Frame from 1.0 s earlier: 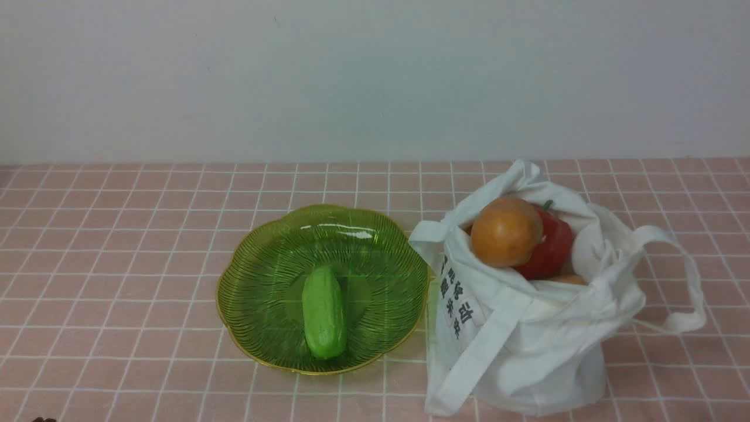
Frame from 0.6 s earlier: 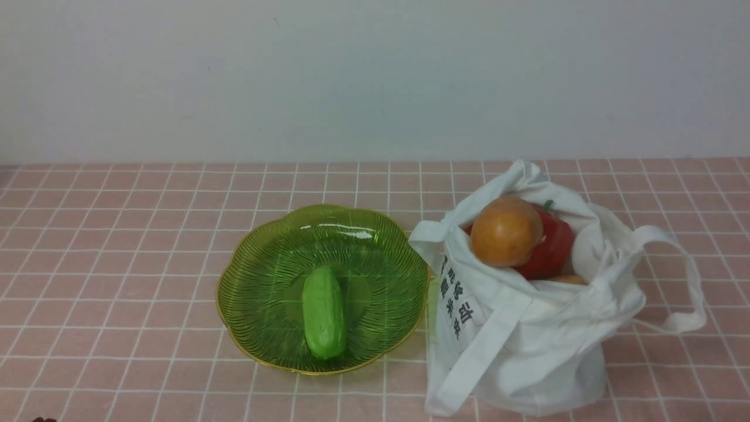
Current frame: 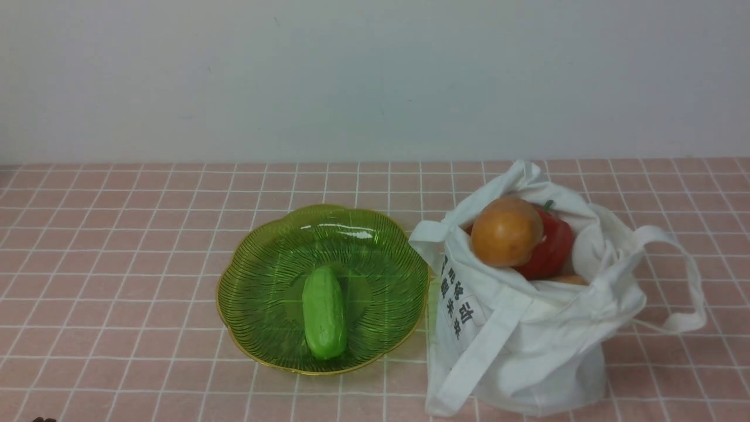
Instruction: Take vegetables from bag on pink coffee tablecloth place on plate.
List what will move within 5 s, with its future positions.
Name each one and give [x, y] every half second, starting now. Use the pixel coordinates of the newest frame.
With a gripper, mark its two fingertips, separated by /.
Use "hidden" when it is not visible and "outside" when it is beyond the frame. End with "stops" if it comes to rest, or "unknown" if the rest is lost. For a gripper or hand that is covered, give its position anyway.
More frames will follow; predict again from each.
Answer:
brown potato: [506, 232] [506, 232] [506, 232] [506, 232] [506, 232] [509, 241] [526, 199] [384, 245] [367, 272] [373, 293] [385, 292]
robot's right gripper: outside outside outside [595, 180]/[596, 180] [484, 205]/[540, 201] [481, 231]/[544, 224] [510, 198]/[565, 187] [333, 237]/[382, 213] [351, 277]/[389, 249] [339, 284]/[388, 253] [367, 140]/[375, 136]

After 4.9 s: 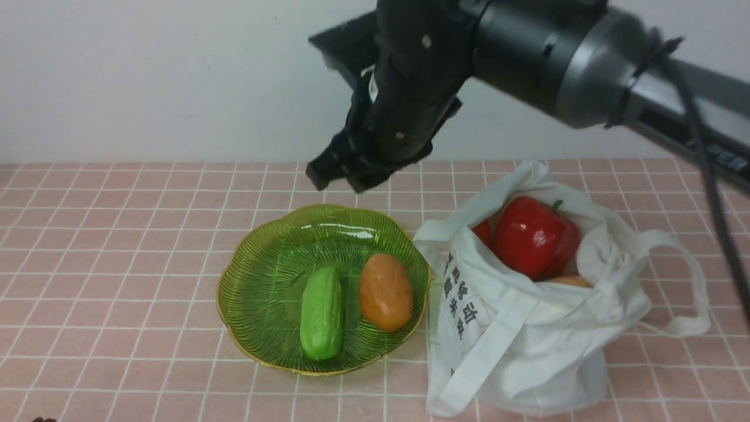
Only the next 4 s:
robot's right gripper: [355, 184]/[377, 172] outside outside outside outside outside outside stops

